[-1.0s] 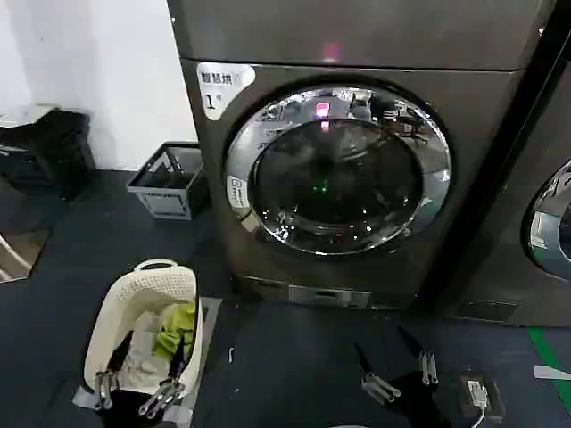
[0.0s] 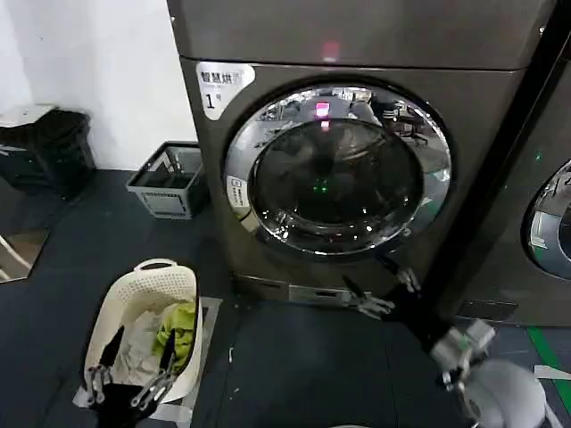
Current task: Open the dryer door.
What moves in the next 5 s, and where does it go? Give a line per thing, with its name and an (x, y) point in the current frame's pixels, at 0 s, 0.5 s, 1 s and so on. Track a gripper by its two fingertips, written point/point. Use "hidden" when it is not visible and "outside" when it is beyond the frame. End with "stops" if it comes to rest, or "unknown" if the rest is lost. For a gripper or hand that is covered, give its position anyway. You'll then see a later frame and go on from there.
round glass dryer door: (337, 169) (337, 169) (337, 169) (337, 169) (337, 171) (336, 178) (341, 194) (351, 215) (360, 237) (432, 270) (524, 283)
left gripper: (122, 325)/(173, 330) (120, 324)/(171, 327) (118, 322)/(170, 325) (113, 323)/(166, 325) (107, 319)/(159, 320) (103, 297)/(147, 294) (142, 276)/(179, 279) (211, 256)/(240, 271) (280, 235)/(300, 263) (349, 244)/(369, 279) (410, 254)/(433, 290)
right gripper: (343, 276)/(377, 254) (302, 252)/(332, 229) (261, 228)/(287, 204) (240, 219)/(266, 198) (229, 220)/(253, 199) (230, 243)/(251, 214) outside outside outside outside outside

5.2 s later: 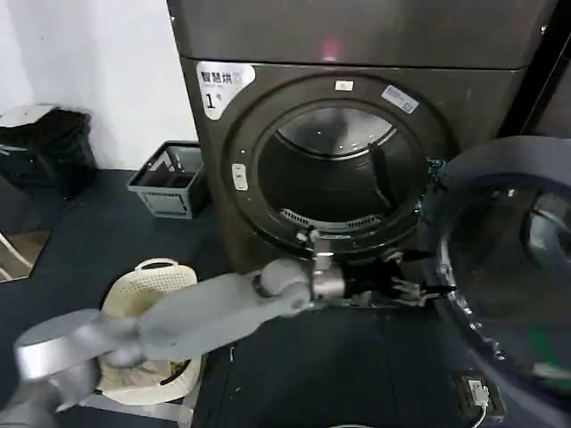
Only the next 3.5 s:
round glass dryer door: (555, 281) (559, 263) (564, 246) stops
left gripper: (433, 254)/(456, 289) (407, 228)/(434, 264) (381, 202)/(411, 239) (246, 223)/(268, 254) (151, 272)/(162, 306) (113, 297)/(114, 336) (112, 303)/(111, 342) (112, 308)/(109, 347)

